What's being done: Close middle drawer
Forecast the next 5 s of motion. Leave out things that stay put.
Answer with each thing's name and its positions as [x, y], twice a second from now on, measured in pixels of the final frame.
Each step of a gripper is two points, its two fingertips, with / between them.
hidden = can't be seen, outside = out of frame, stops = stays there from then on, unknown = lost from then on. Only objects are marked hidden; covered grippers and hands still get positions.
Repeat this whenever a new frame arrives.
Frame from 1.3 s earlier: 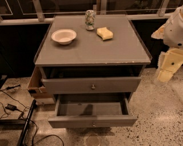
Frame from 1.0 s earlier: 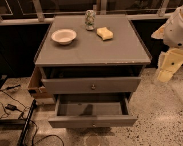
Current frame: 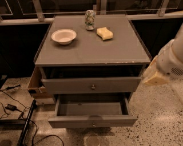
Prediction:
robot gripper: [143, 75]/[143, 82] [138, 93]/[136, 100] [136, 98]/[134, 106] [134, 114]/[133, 118] [130, 129]/[130, 133] [127, 136]/[126, 141] [126, 139]/[125, 143] [122, 138]/[121, 143] [117, 135]/[116, 138] [113, 132]/[113, 135] [113, 131]/[112, 134]

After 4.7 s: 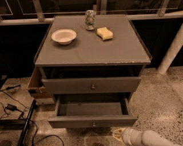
gray wooden drawer with metal knob: [92, 111] [92, 111] [92, 111] [92, 110] [92, 107] [92, 103] [92, 99] [92, 97] stops
robot gripper: [113, 132]/[113, 135] [112, 130]/[112, 133] [111, 127]/[110, 129] [110, 122]/[109, 125] [109, 119]/[108, 121] [108, 114]/[107, 116] [107, 110]/[106, 112] [105, 108]/[104, 110] [104, 107]/[104, 109] [107, 110]/[106, 112] [114, 114]/[113, 117]

